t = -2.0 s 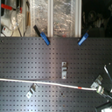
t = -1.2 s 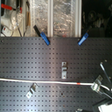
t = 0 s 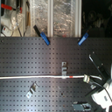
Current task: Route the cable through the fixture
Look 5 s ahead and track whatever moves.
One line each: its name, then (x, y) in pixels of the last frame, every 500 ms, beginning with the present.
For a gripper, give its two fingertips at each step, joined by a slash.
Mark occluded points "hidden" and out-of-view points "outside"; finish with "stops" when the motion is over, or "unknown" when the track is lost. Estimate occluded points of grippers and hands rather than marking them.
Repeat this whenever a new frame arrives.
white cable with red marker: (51, 76) (50, 75) (49, 75) (49, 75) (49, 75) (49, 75) (48, 78) (47, 79) (47, 78) (45, 78) (44, 80)
robot's right gripper: (98, 81)/(99, 80) (96, 75)/(97, 74) (91, 71)/(92, 71) (92, 71)/(93, 71) (92, 69)/(93, 69) (88, 66)/(88, 66) (83, 65)/(84, 65) (83, 69)/(84, 68) (84, 69)/(85, 69) (86, 69)/(87, 69) (81, 70)/(82, 70)

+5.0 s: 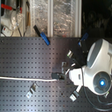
white cable with red marker: (44, 80) (45, 79) (47, 79) (48, 78) (51, 80) (54, 83) (55, 83) (56, 81) (56, 78) (56, 76) (55, 76)
robot's right gripper: (81, 70)/(82, 70) (81, 74)/(82, 74) (86, 79)/(87, 79) (90, 85)/(91, 85) (95, 92)/(96, 92) (99, 95)/(100, 95) (109, 94)/(110, 95) outside outside (108, 81)/(109, 81) (107, 78)/(108, 79)

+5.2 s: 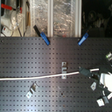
white cable with red marker: (55, 76) (55, 75) (55, 75) (54, 75) (54, 75) (55, 75) (57, 75) (57, 75) (55, 76) (55, 78) (55, 77)
robot's right gripper: (107, 79)/(108, 79) (102, 75)/(102, 76) (99, 70)/(99, 70) (96, 66)/(96, 67) (96, 67)/(97, 67) (98, 68)/(98, 68) (98, 59)/(99, 59) (95, 59)/(96, 59) (91, 59)/(92, 60) (88, 60)/(89, 61) (87, 60)/(88, 60)

